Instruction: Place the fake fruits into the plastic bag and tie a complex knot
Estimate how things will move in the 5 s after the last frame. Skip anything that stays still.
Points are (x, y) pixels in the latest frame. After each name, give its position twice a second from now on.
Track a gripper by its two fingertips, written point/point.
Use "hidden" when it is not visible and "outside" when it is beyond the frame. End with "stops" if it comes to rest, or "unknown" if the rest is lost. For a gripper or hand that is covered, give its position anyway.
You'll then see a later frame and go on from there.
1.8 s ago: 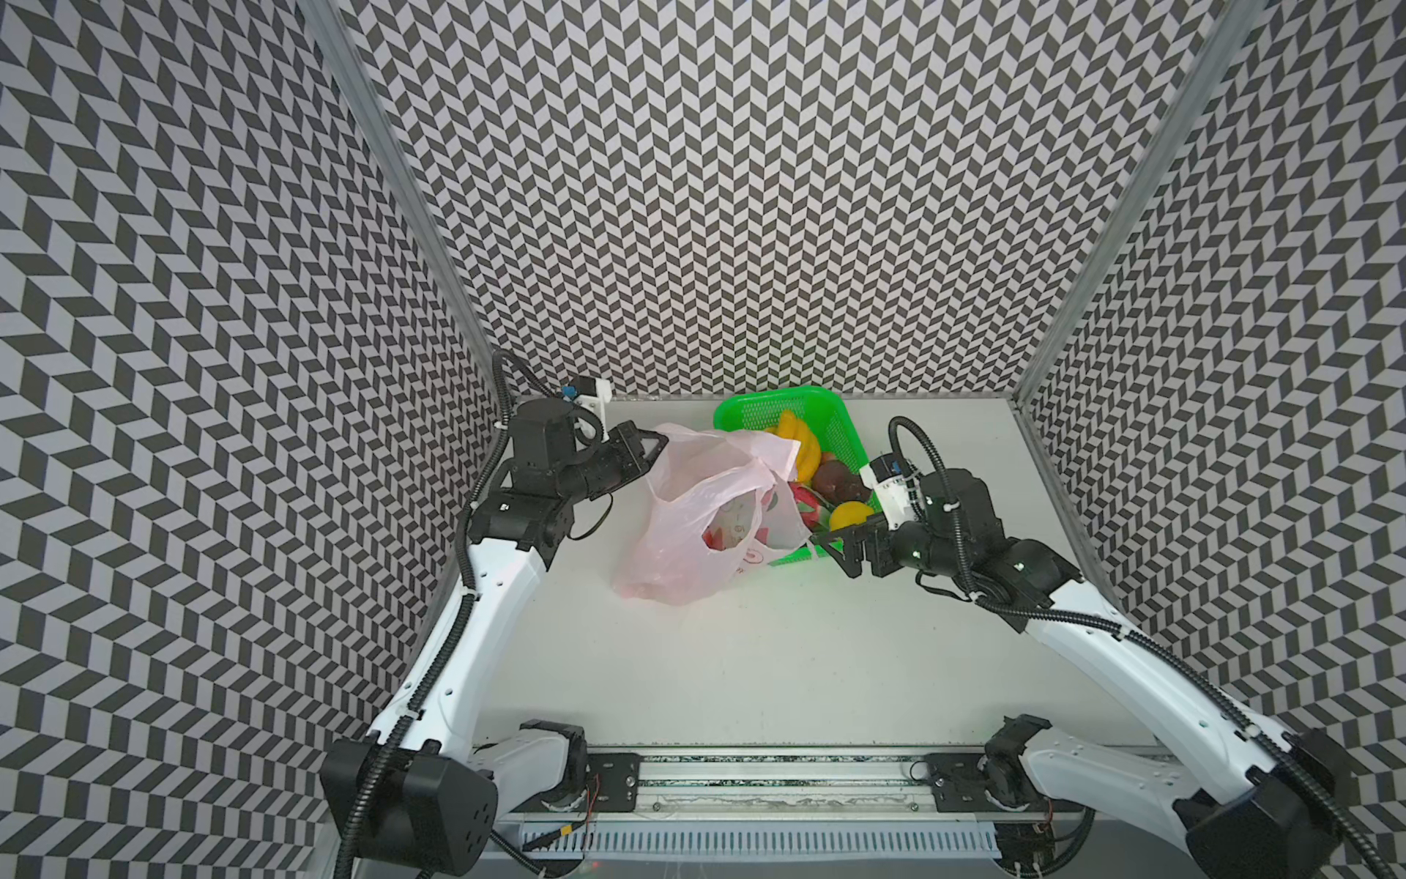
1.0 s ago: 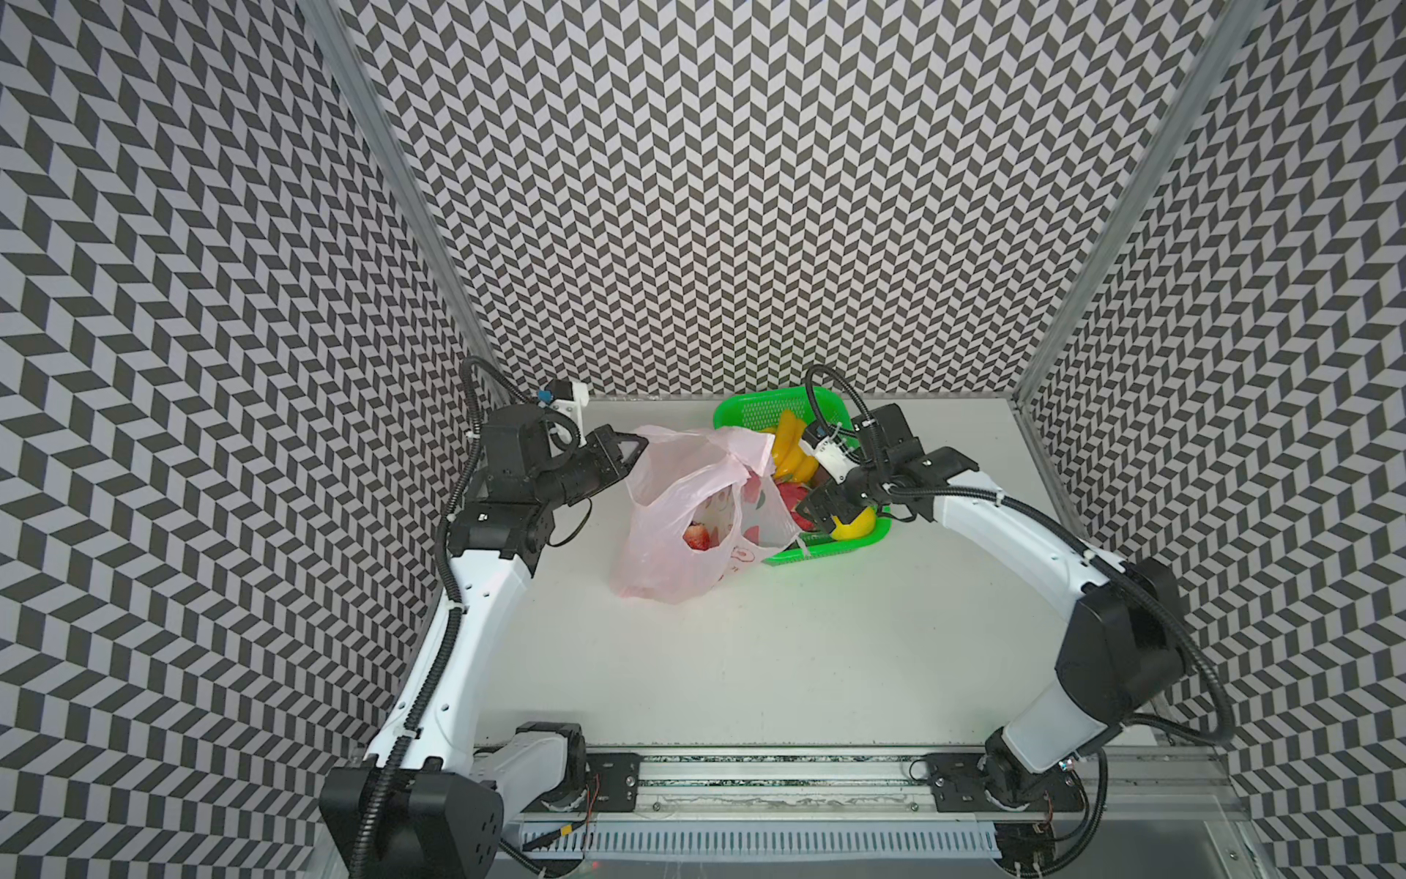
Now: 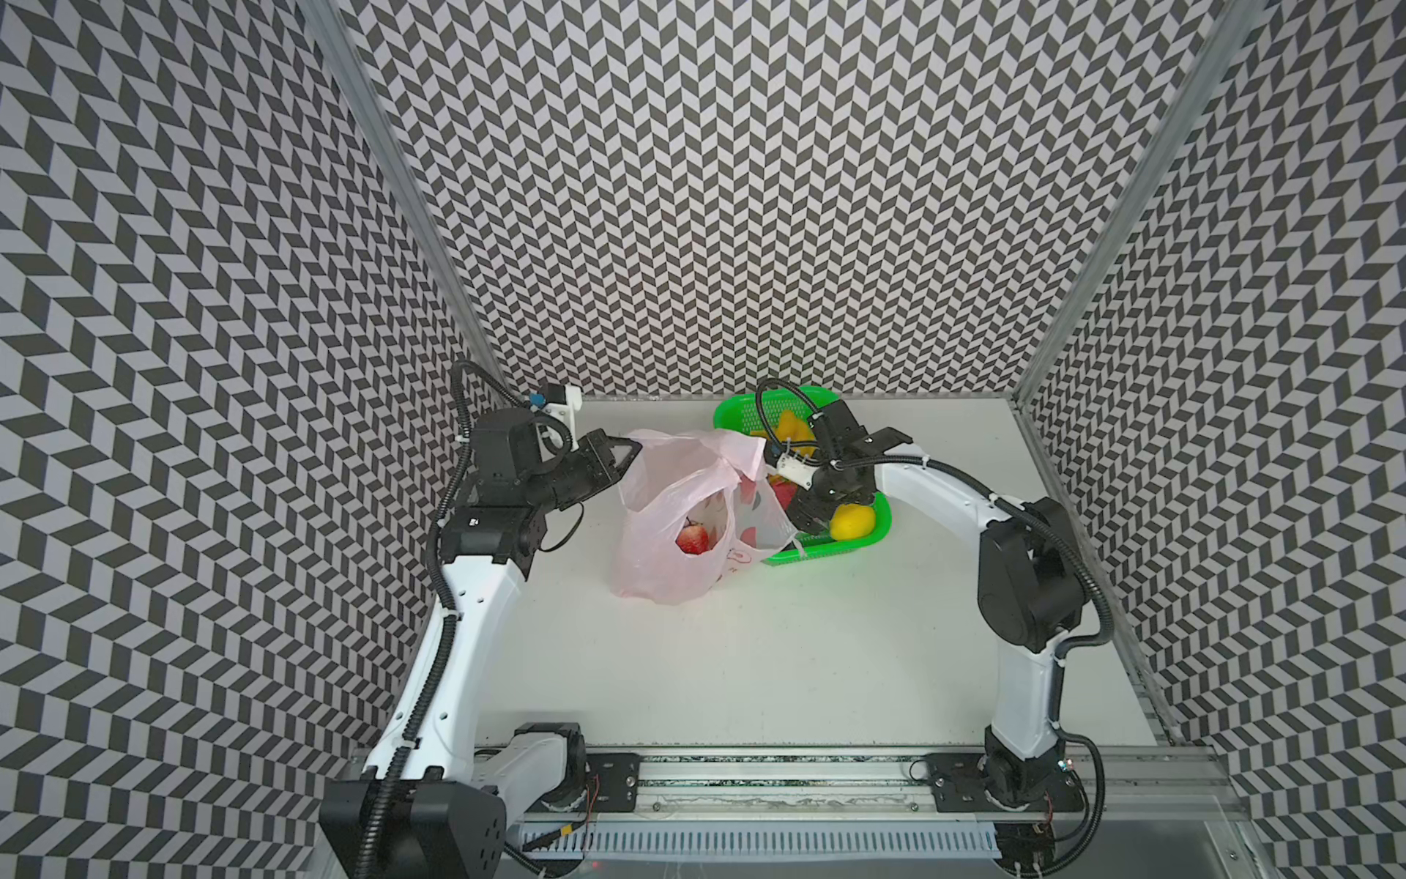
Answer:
red dragon fruit: (784, 503) (782, 503) (785, 503) (798, 489) (816, 456) (839, 441) (869, 485) (842, 535) (788, 528) (765, 487) (750, 499)
robot's left gripper: (638, 443)/(639, 443) (639, 446)/(640, 446) (639, 447)/(640, 447) (639, 449)/(640, 448) (640, 450)/(641, 449) (641, 453)/(642, 452) (645, 453)/(646, 453) (655, 455)/(656, 454) (675, 462)/(676, 462) stops
robot's right gripper: (785, 523)/(805, 481) (778, 530)/(794, 491) (770, 533)/(786, 497) (792, 516)/(812, 486) (806, 479)/(829, 453) (824, 458)/(851, 428) (860, 513)/(888, 483) (831, 580)/(853, 544) (781, 559)/(805, 519) (765, 514)/(793, 473) (733, 555)/(756, 513)

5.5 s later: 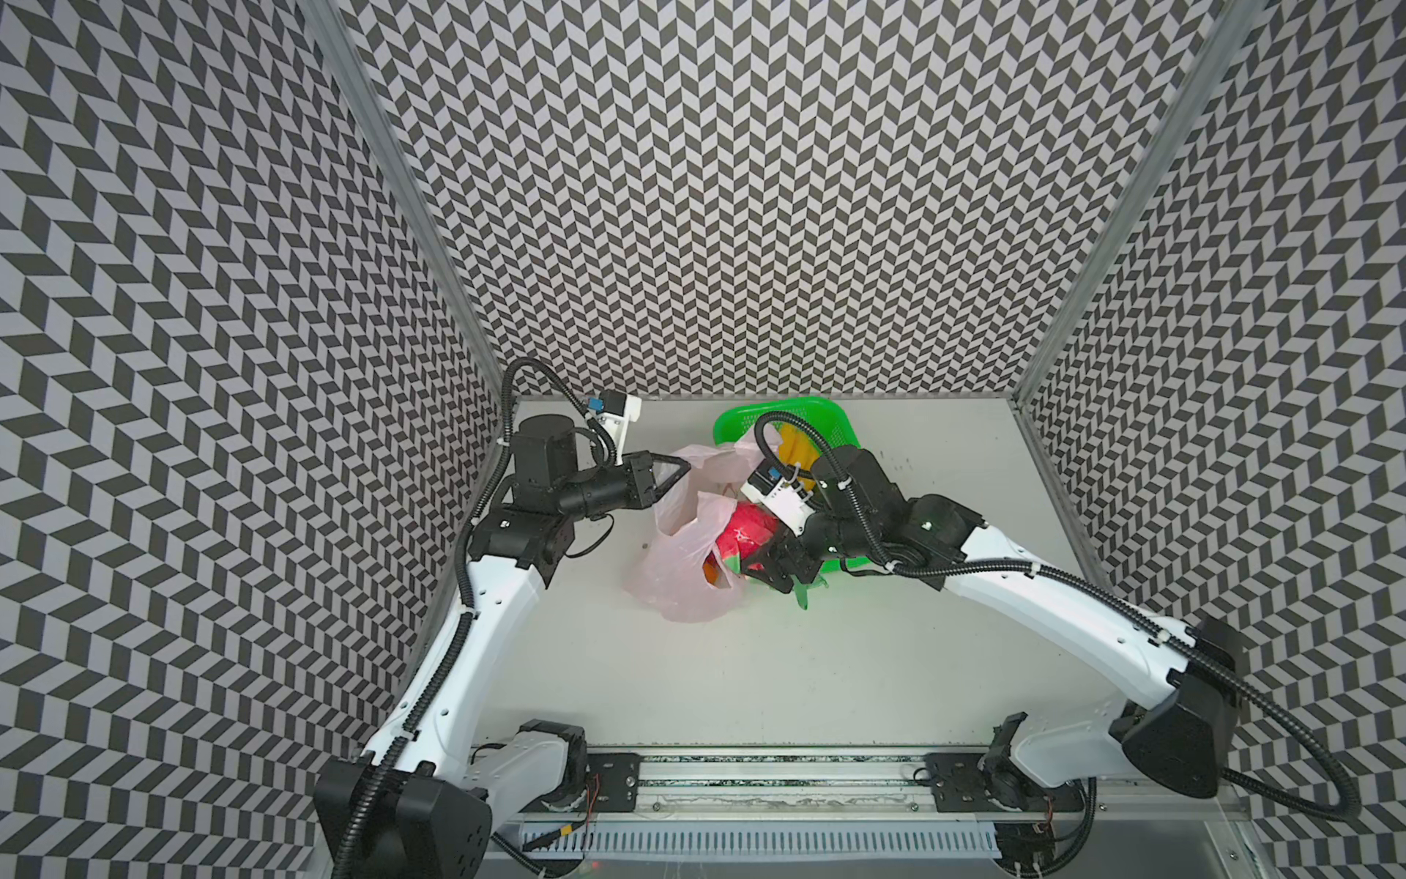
red dragon fruit: (747, 534) (763, 468) (737, 468) (720, 466) (719, 490) (727, 518) (716, 520) (717, 546) stops
robot's left gripper: (688, 463)/(689, 463) (691, 465)/(692, 465) (696, 465)/(697, 465) (700, 464)/(701, 465) (693, 463)/(694, 463) (685, 461)/(686, 461) (688, 461)/(689, 461) (677, 455)/(678, 455) (669, 453)/(670, 453) (665, 452)/(667, 452) (655, 450)/(656, 450)
robot's right gripper: (740, 565)/(766, 524) (755, 505)/(787, 469) (730, 498)/(752, 462) (712, 496)/(732, 456) (713, 523)/(732, 481) (723, 560)/(741, 519) (714, 559)/(735, 520) (701, 540)/(727, 495) (716, 535)/(738, 499) (746, 532)/(758, 516) (778, 563)/(792, 537)

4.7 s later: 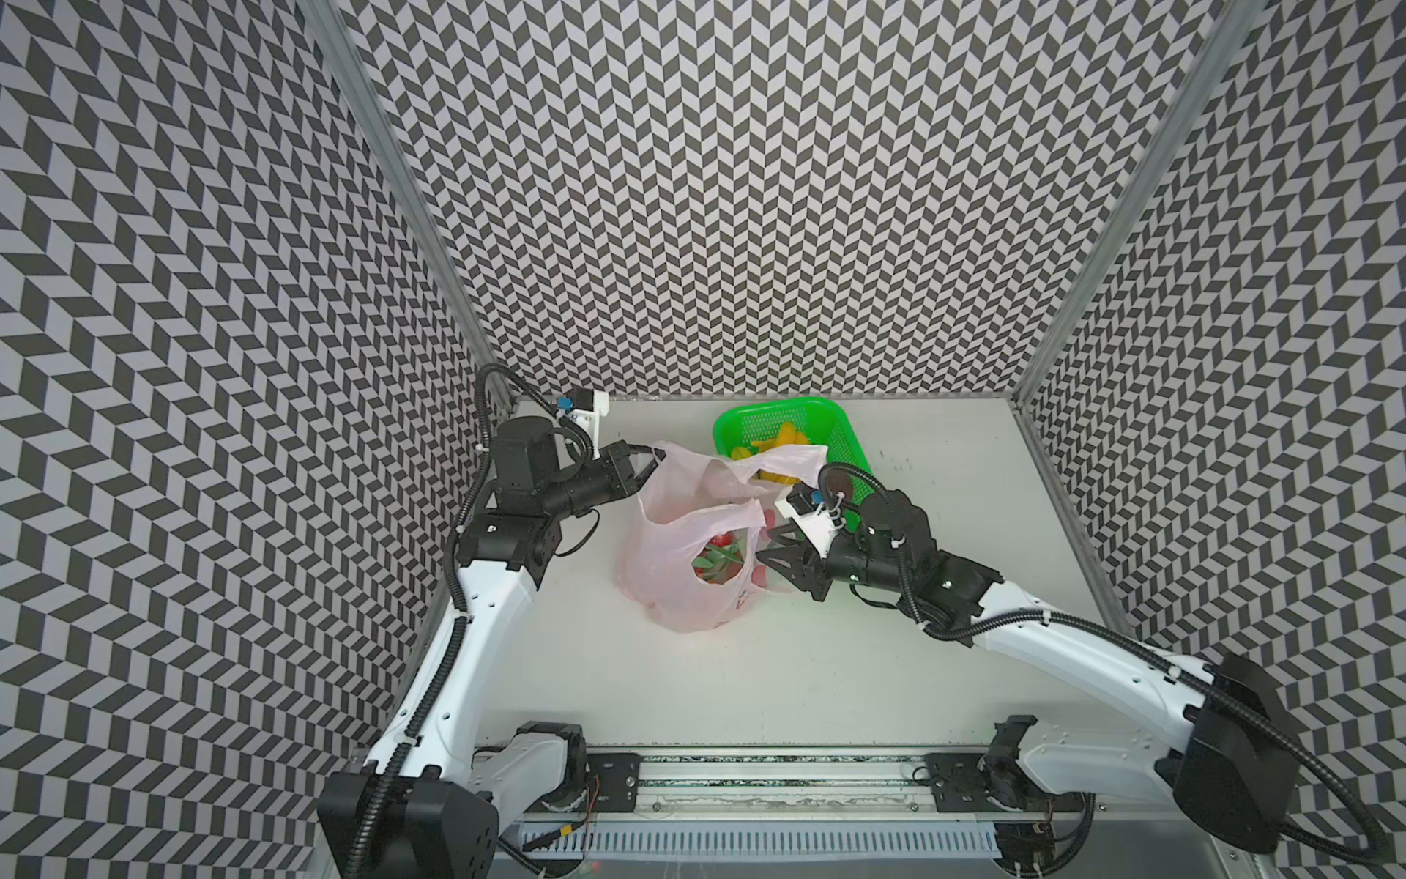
dark purple fruit: hidden hidden (828, 519) (826, 519) (821, 519) (819, 517) (827, 511) (837, 510) (827, 541) (789, 582) (778, 566)
robot's right gripper: (757, 553)/(767, 535) (801, 556)/(820, 525) (819, 520)/(850, 507) (809, 526)/(845, 516) (805, 526)/(843, 516) (805, 525)/(829, 518) (810, 504)/(834, 497) (815, 496)/(839, 489) (808, 551)/(826, 538) (765, 591)/(780, 576) (758, 562)/(775, 550)

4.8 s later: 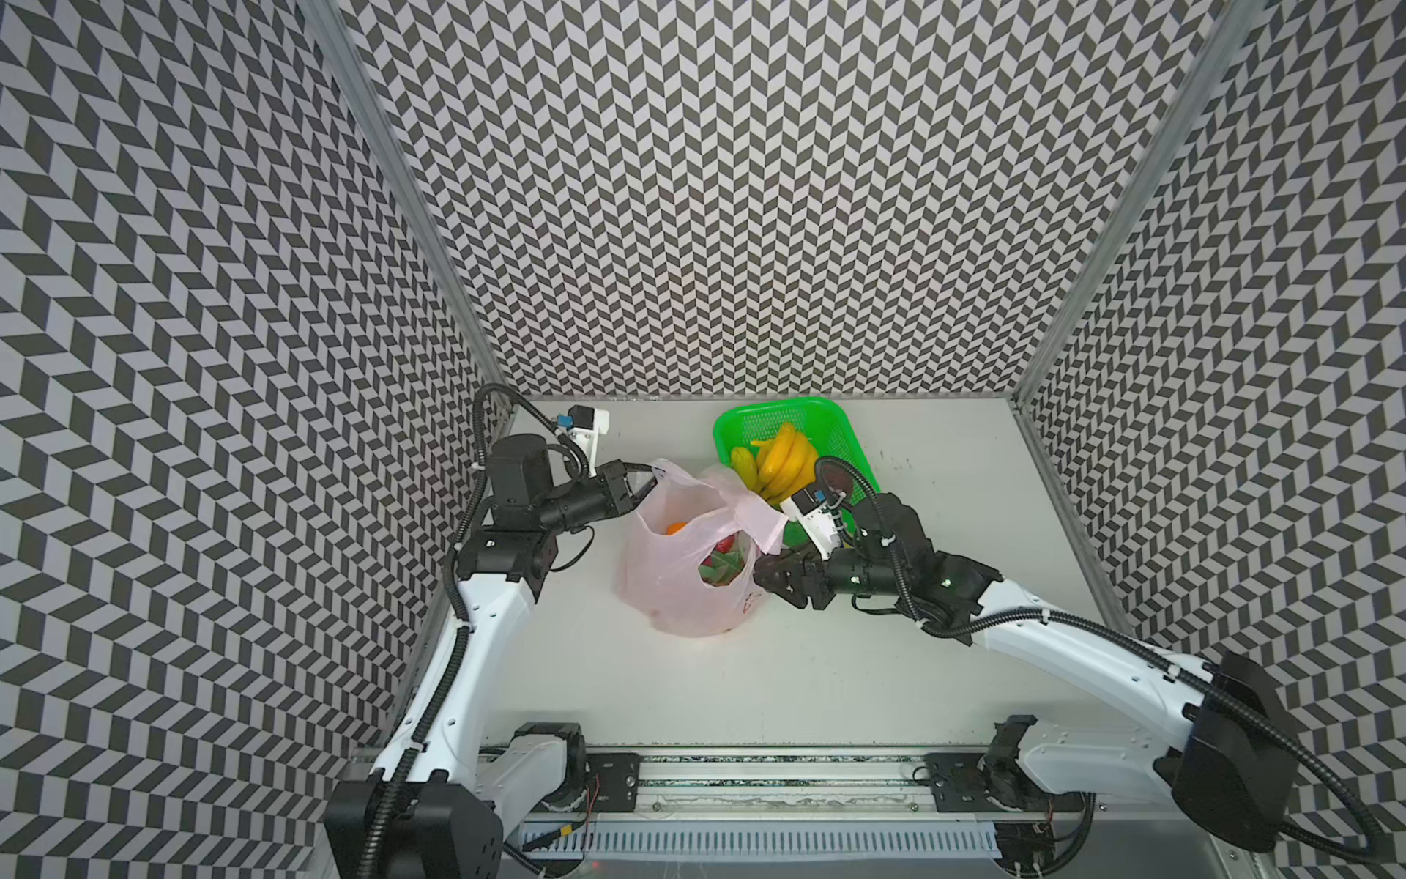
robot's right gripper: (756, 576)/(772, 562) (756, 548)/(772, 537) (733, 583)/(747, 569) (696, 566)/(712, 554) (676, 556)/(704, 536) (689, 557)/(719, 534) (734, 561)/(765, 529) (767, 543)/(802, 518) (819, 527)/(853, 481) (807, 535)/(819, 467) (773, 536)/(771, 477)

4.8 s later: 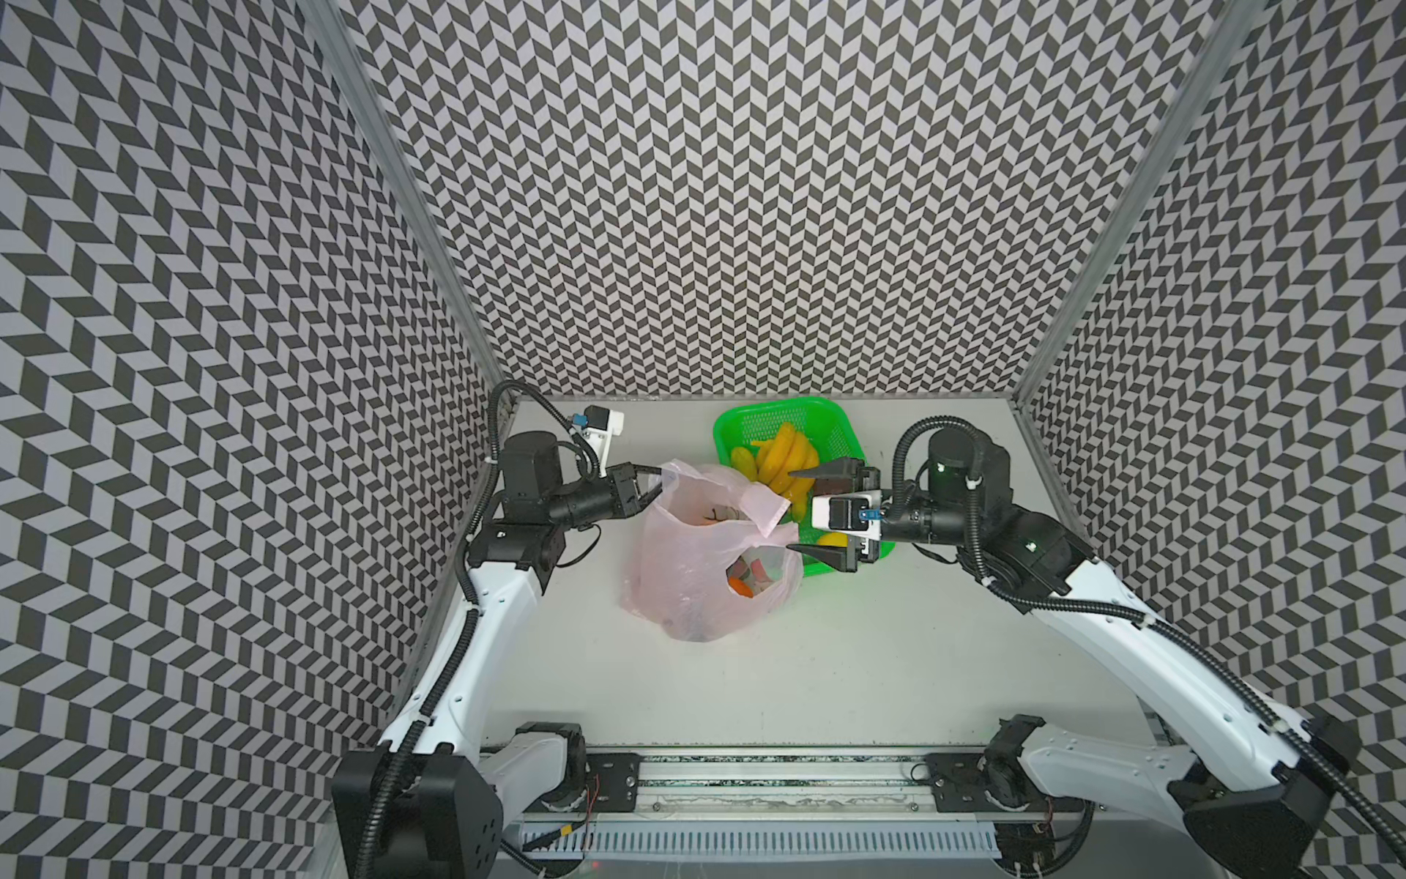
pink plastic bag: (710, 556) (711, 556) (712, 556) (712, 553) (715, 551) (716, 549) (716, 549) (700, 527) (699, 513) (736, 510) (761, 512)
yellow lemon: (837, 547) (837, 547) (837, 547) (837, 547) (837, 547) (837, 547) (837, 547) (837, 547) (846, 546) (866, 533) (880, 516)
robot's left gripper: (674, 474)/(675, 474) (680, 475)/(681, 475) (666, 464)/(679, 464) (666, 458)/(691, 476) (762, 530)/(796, 573) (786, 542)/(833, 588) (799, 554)/(802, 557) (716, 488)/(718, 489) (601, 389)/(603, 390) (661, 404)/(663, 404) (687, 414)/(689, 416)
robot's right gripper: (787, 544)/(788, 479) (756, 530)/(753, 500) (753, 491)/(753, 489) (773, 453)/(774, 452) (771, 452)/(771, 450) (771, 453)/(772, 452) (772, 453)/(772, 452) (779, 440)/(779, 439) (820, 409)/(821, 407) (871, 407)/(872, 406) (885, 394)/(886, 393)

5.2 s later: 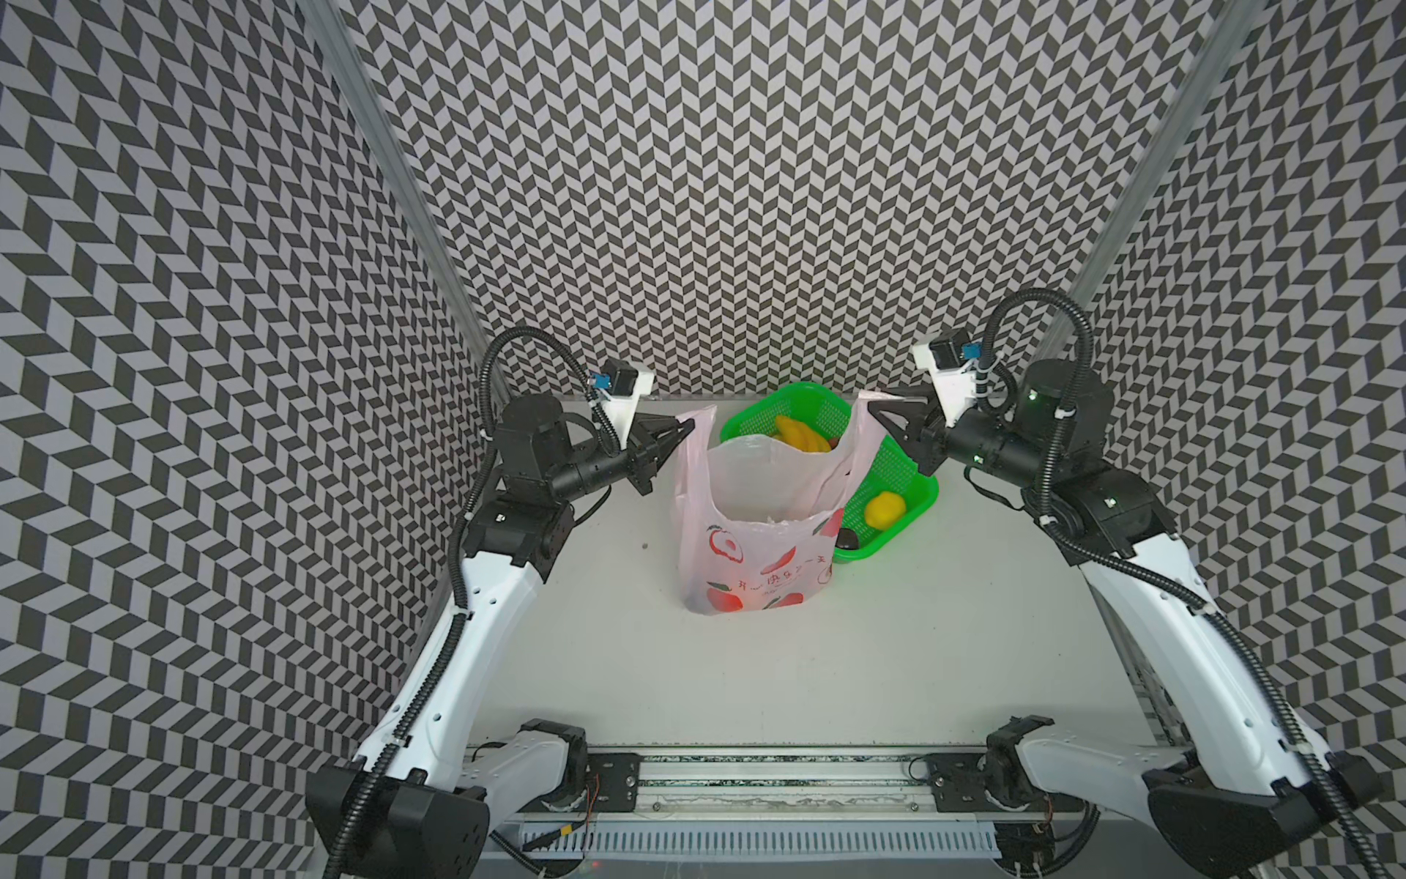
robot's left gripper: (691, 421)/(693, 422) (696, 431)/(697, 432) (702, 439)/(702, 441) (707, 451)/(708, 453) (707, 451)/(709, 457) (703, 450)/(712, 477) (729, 455)/(733, 470) (731, 479)/(732, 480) (735, 515)/(737, 519) (734, 517)/(735, 518) (724, 512)/(725, 513)
robot's right gripper: (870, 405)/(881, 394) (825, 431)/(838, 400) (742, 457)/(756, 426) (711, 467)/(721, 438) (712, 447)/(713, 446) (712, 447)/(713, 446) (712, 446)/(712, 445) (714, 447)/(714, 446) (712, 436)/(713, 435) (715, 417)/(725, 398) (846, 407)/(876, 364)

